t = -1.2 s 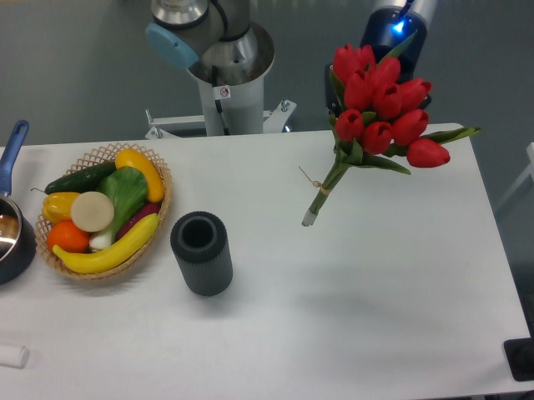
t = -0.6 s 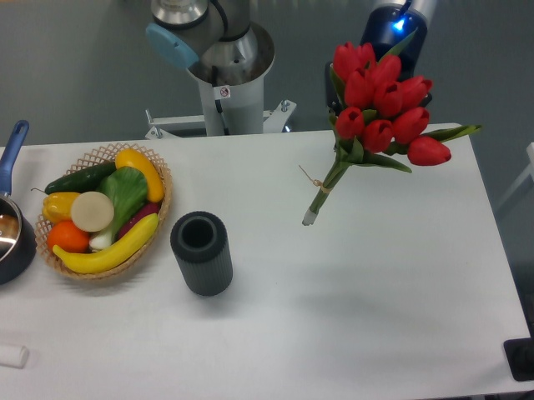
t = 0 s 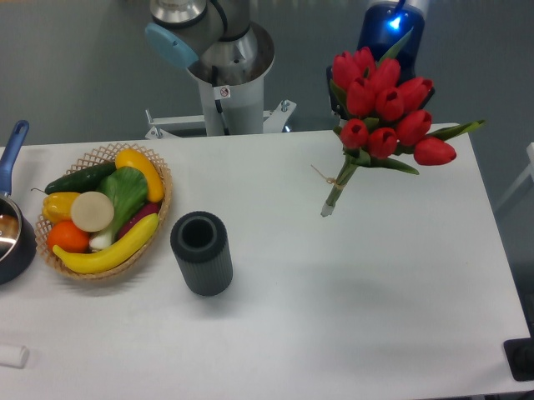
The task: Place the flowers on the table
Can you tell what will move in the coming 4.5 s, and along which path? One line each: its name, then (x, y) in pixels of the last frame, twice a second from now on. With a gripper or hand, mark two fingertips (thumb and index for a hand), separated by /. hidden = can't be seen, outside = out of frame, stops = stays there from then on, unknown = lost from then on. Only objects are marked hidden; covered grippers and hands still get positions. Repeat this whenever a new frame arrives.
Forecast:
red tulip bouquet: (386, 122) (390, 138) (386, 171) (379, 203) (368, 234) (358, 261) (353, 274) stops
dark grey ribbed vase: (202, 252) (202, 252) (202, 252) (202, 252) (202, 252) (201, 251) (194, 256) (186, 274) (195, 294) (197, 298)
human hand: outside outside outside outside outside (154, 311)/(220, 291) (163, 290)/(223, 273) (164, 295)/(218, 275) outside outside
gripper: (379, 155)/(348, 149) (390, 166)/(359, 163) (397, 177)/(369, 177) (399, 194)/(374, 193) (394, 221)/(372, 216) (376, 248)/(356, 240) (372, 263)/(352, 254) (383, 258)/(342, 242) (420, 215)/(372, 197) (473, 125)/(422, 102)

